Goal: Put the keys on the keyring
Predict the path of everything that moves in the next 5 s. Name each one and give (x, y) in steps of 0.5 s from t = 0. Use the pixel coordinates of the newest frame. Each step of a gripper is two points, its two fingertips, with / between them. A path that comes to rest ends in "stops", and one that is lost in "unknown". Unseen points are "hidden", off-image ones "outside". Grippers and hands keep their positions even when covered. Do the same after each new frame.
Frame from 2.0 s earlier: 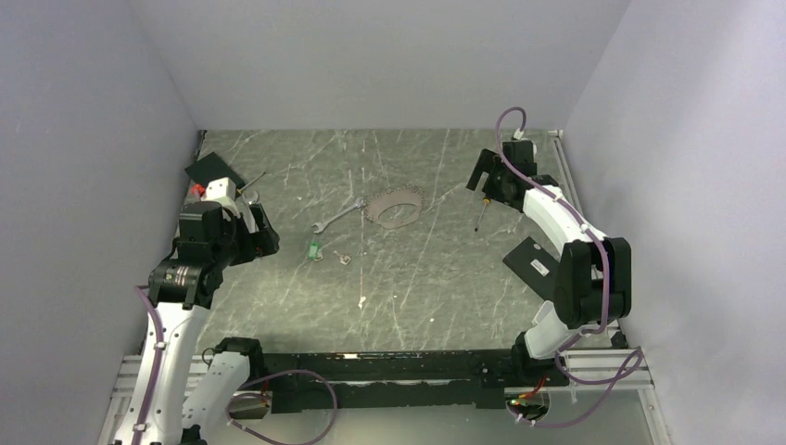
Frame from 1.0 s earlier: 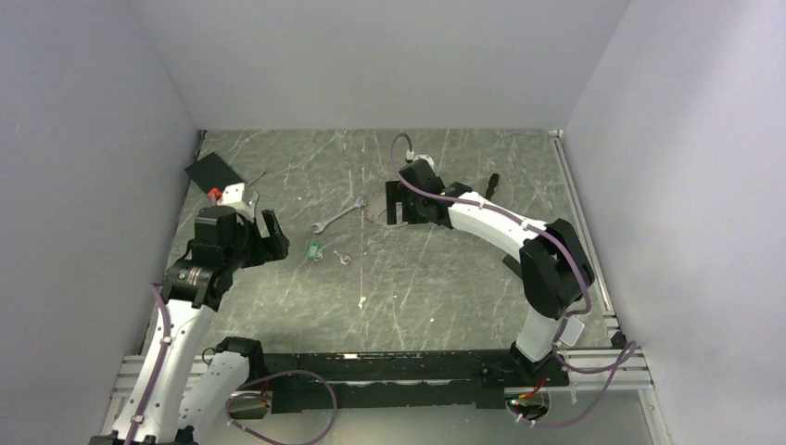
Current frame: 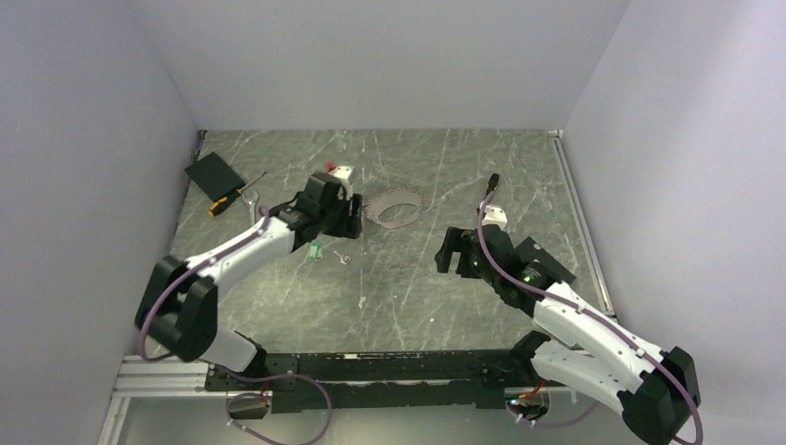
large flat metal keyring: (394, 208) (395, 209) (396, 213) (397, 216) (389, 232) (382, 244) (382, 243) hidden hidden hidden (382, 243)
robot's left gripper: (339, 224)/(360, 228) (367, 210)/(381, 215) (372, 217)/(377, 219) (377, 223)/(377, 223) (366, 258)/(388, 265) (367, 236)/(395, 246) (316, 246)/(339, 258) (291, 260)/(315, 271) (276, 258)/(301, 262) (323, 259)/(339, 265) (336, 259)/(350, 262)
robot's right gripper: (437, 256)/(469, 259) (447, 255)/(480, 259) (446, 259)/(479, 261) (445, 260)/(479, 262) (447, 263)/(480, 268) (448, 266)/(478, 270) (413, 274)/(438, 273) (362, 274)/(387, 266) (336, 257)/(363, 247) (405, 263)/(436, 258) (431, 270)/(463, 269)

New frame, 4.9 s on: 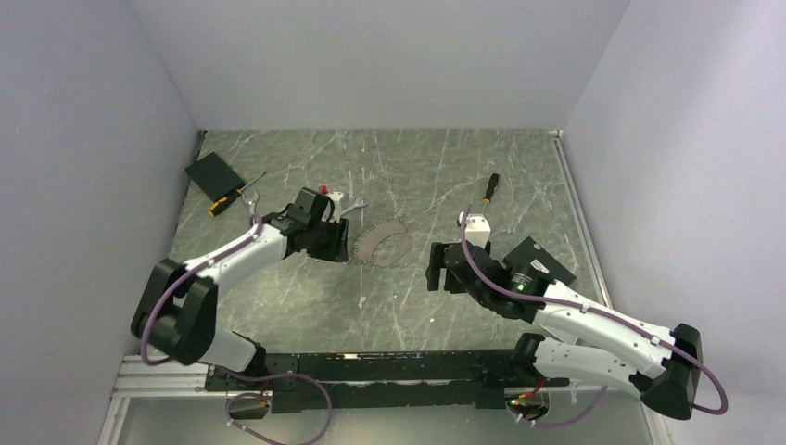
robot's left gripper: (334, 255)/(348, 258) (342, 256)/(353, 258) (342, 254)/(352, 256) (337, 245)/(348, 248) (341, 245)/(349, 248) (340, 244)/(351, 247) (343, 239)/(353, 242) (345, 242)/(350, 244) (346, 244)/(346, 244) (343, 229)/(343, 229) (351, 233)/(351, 233)
robot's right gripper: (428, 272)/(459, 270) (431, 272)/(463, 269) (432, 272)/(464, 269) (431, 273)/(463, 270) (434, 276)/(466, 273) (435, 277)/(467, 274) (435, 278)/(467, 275) (435, 278)/(467, 276) (435, 279)/(468, 277) (428, 280)/(460, 276) (405, 281)/(429, 266)

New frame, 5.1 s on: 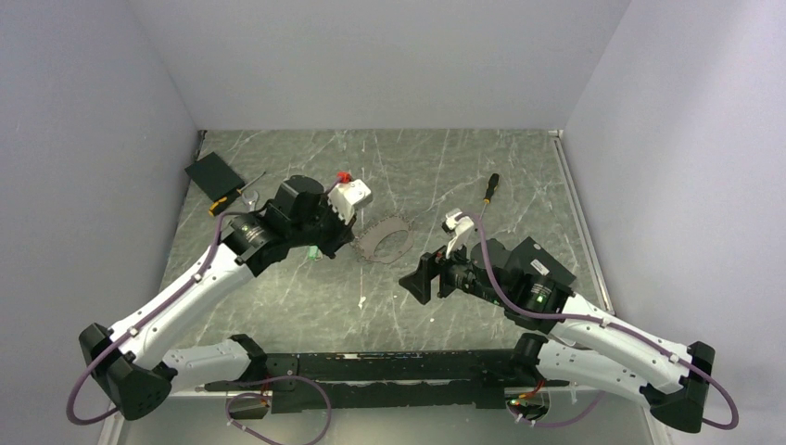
small silver key: hidden hidden (368, 234) (370, 234) (371, 236) (370, 236) (352, 300) (296, 291) stops
robot's left gripper: (353, 237)/(353, 237) (353, 241)/(353, 241) (366, 234)/(366, 234) (370, 234)/(370, 234) (369, 236)/(369, 236) (369, 235)/(369, 235) (363, 237)/(366, 244) (330, 241)/(346, 262) (292, 256)/(325, 255) (277, 287)/(296, 274) (288, 290)/(299, 282)
robot's right gripper: (400, 279)/(423, 263) (385, 263)/(407, 248) (376, 256)/(391, 242) (373, 244)/(384, 234) (371, 238)/(377, 233) (372, 237)/(373, 236) (372, 238)/(372, 238) (380, 248)/(380, 248) (378, 266)/(385, 263) (392, 273)/(405, 269) (401, 275)/(414, 271)

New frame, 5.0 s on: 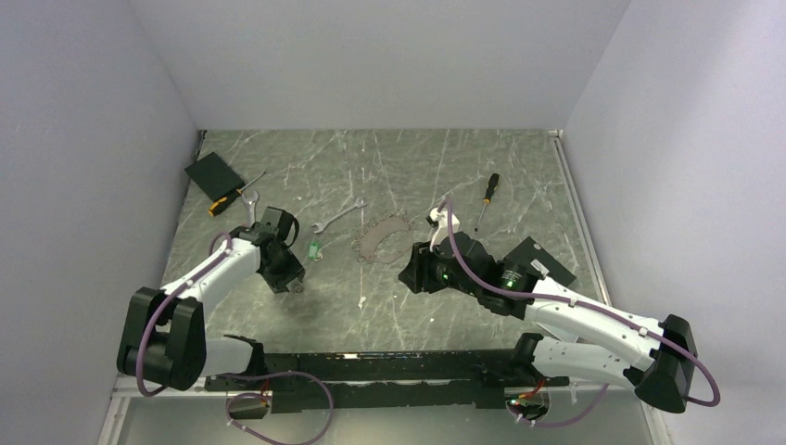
small silver key: (296, 291) (296, 291) (297, 289) (297, 289) (300, 289) (301, 286) (304, 284) (310, 278) (326, 266) (341, 254) (345, 250)
robot's left gripper: (288, 289)/(299, 280) (292, 289)/(297, 286) (296, 284)/(296, 284) (298, 283)/(298, 283) (293, 292)/(302, 285) (295, 288)/(300, 283) (298, 285)/(299, 284) (305, 284)/(305, 284) (312, 278)/(312, 278) (336, 254)/(336, 254) (339, 250)/(339, 250)
robot's right gripper: (400, 275)/(413, 271) (402, 276)/(415, 272) (402, 276)/(415, 272) (401, 277)/(414, 273) (400, 279)/(412, 275) (401, 279)/(414, 275) (403, 280)/(416, 276) (404, 280)/(416, 276) (402, 281)/(414, 276) (367, 277)/(385, 268) (339, 259)/(353, 251)

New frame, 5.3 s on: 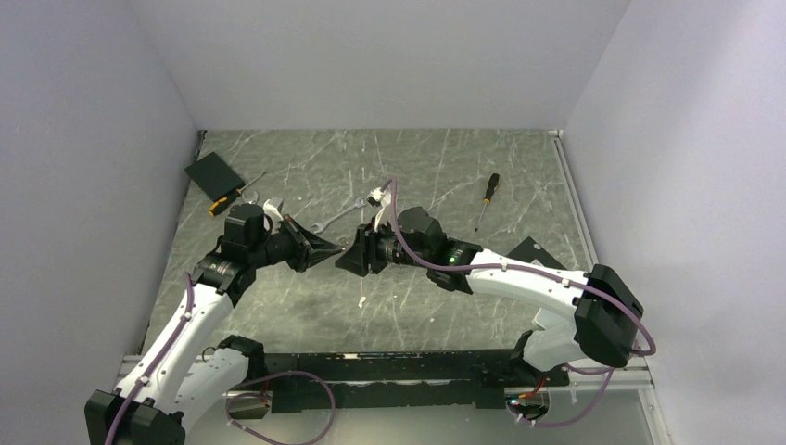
small silver key: (345, 248) (347, 248) (356, 268) (324, 283) (312, 285) stops
robot's left gripper: (340, 248)/(340, 248) (340, 249)/(340, 249) (341, 254)/(341, 254) (323, 257)/(329, 252) (288, 277)/(308, 267) (298, 264)/(320, 264) (307, 259)/(319, 260) (312, 246)/(324, 250) (313, 255)/(319, 257) (319, 256)/(319, 256) (335, 255)/(335, 255)
robot's right gripper: (336, 263)/(344, 257) (344, 258)/(345, 257) (356, 258)/(360, 255) (372, 262)/(378, 258) (375, 283)/(393, 273) (380, 280)/(407, 269) (403, 290)/(429, 281) (411, 291)/(437, 282) (419, 291)/(445, 283) (424, 292)/(449, 284) (419, 288)/(443, 280)

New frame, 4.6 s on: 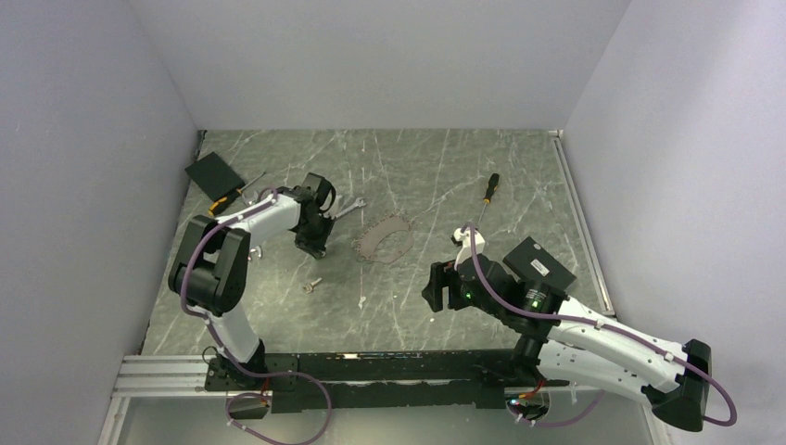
key with green tag: (318, 252) hidden (372, 279) (390, 293) (395, 299) (395, 295) (400, 275) (405, 265) (406, 279) (405, 284) (406, 287)
robot's left gripper: (319, 256)/(319, 256) (337, 257)/(337, 257) (366, 284)/(366, 284) (381, 300)/(381, 300) (384, 305)/(384, 305) (387, 303)/(387, 303) (390, 282)/(390, 282) (394, 268)/(394, 268) (396, 276)/(396, 276) (397, 284)/(397, 284) (397, 285)/(397, 285)
robot's right gripper: (424, 292)/(449, 284) (418, 288)/(442, 280) (399, 286)/(415, 266) (400, 301)/(408, 266) (395, 313)/(396, 285) (392, 305)/(392, 304) (394, 296)/(397, 283) (403, 296)/(414, 267) (414, 283)/(424, 259) (411, 284)/(417, 264) (408, 286)/(408, 285)

